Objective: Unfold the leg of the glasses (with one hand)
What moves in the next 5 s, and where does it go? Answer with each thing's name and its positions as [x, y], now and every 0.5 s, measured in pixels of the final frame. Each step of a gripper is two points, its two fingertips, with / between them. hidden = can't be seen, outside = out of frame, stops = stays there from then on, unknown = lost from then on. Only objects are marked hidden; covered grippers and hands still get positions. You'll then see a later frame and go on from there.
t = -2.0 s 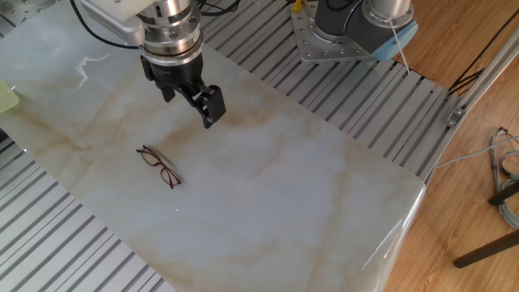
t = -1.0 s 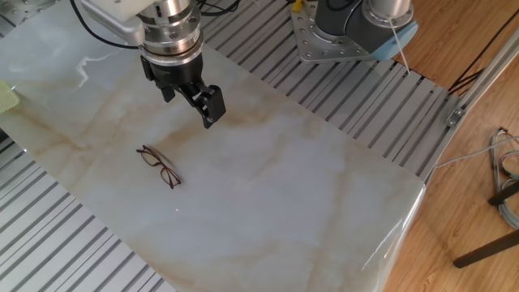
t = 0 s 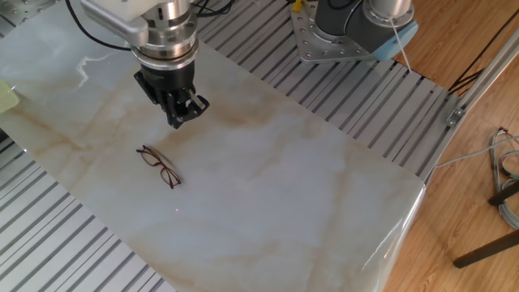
gripper: [176, 123]/[175, 122] [176, 130]/[175, 130] [172, 133]/[172, 133] [169, 145]/[169, 144] [169, 154]/[160, 150] [171, 155]/[159, 153] [175, 159]/[159, 157] [174, 160]/[155, 161] [169, 159]/[152, 161] [167, 159]/[151, 162] [159, 159]/[144, 162]

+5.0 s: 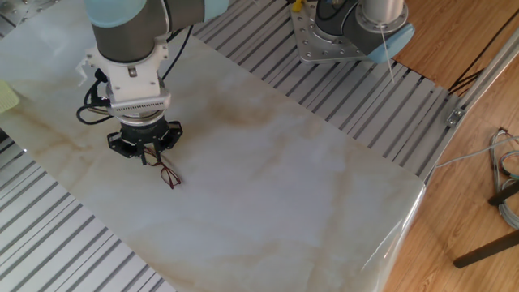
gripper: [159, 158]/[144, 161] [160, 159]/[146, 162] [162, 157]/[148, 161] [168, 161]/[155, 165] [168, 164]/[156, 168] [169, 166]/[156, 170] [171, 165]/[158, 169] [172, 166]/[160, 170] [172, 168]/[162, 171] [168, 170]/[167, 170] [167, 164]/[167, 164]

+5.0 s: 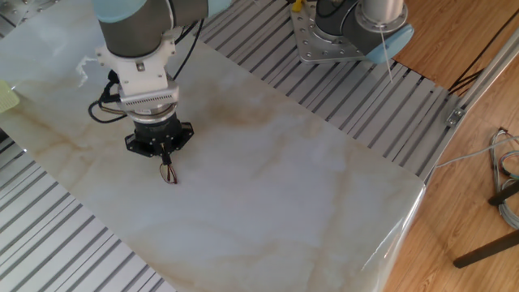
red-framed glasses: [164, 161] [164, 155] [164, 150] [170, 141] [173, 143] [176, 144] [178, 147] [177, 148] [174, 153] [174, 159] [176, 162]
gripper: [167, 162]/[167, 163] [166, 152]/[166, 152] [168, 146]/[168, 146] [173, 140]/[173, 140] [176, 140]/[175, 140] [180, 141]/[179, 141] [181, 142]/[180, 142] [181, 142]/[180, 143] [179, 148]/[178, 148] [178, 155]/[177, 155] [180, 157]/[180, 158]

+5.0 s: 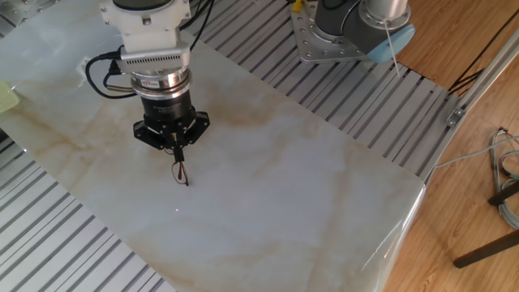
gripper: [180, 157]/[179, 157] [181, 158]/[181, 158] [182, 158]/[178, 158] [183, 157]/[173, 159] [183, 155]/[172, 157] [178, 159]/[177, 159] [175, 164]/[174, 164] [173, 164]/[172, 164] [168, 163]/[168, 163] stops

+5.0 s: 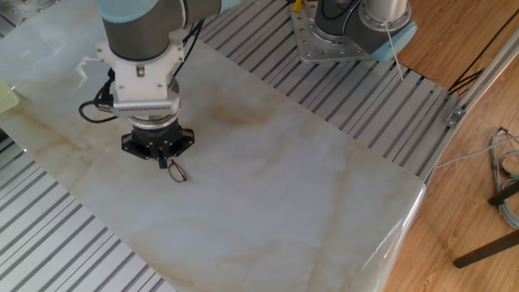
red-framed glasses: [169, 161] [169, 161] [169, 161] [169, 161] [169, 161] [168, 161] [167, 161] [167, 161] [156, 158] stops
gripper: [164, 163]/[163, 163] [161, 176]/[160, 176] [158, 180]/[157, 180] [158, 171]/[158, 171] [160, 158]/[159, 158] [160, 148]/[159, 148] [160, 144]/[160, 144] [162, 141]/[161, 141] [165, 138]/[165, 138] [166, 140]/[165, 141] [167, 146]/[160, 147]

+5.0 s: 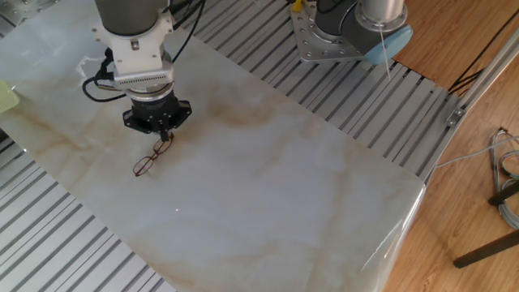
gripper: [166, 141]/[165, 141] [168, 146]/[159, 148] [174, 150]/[144, 152] [179, 152]/[137, 153] [176, 153]/[137, 153] [172, 150]/[135, 148] [170, 151]/[135, 145] stops

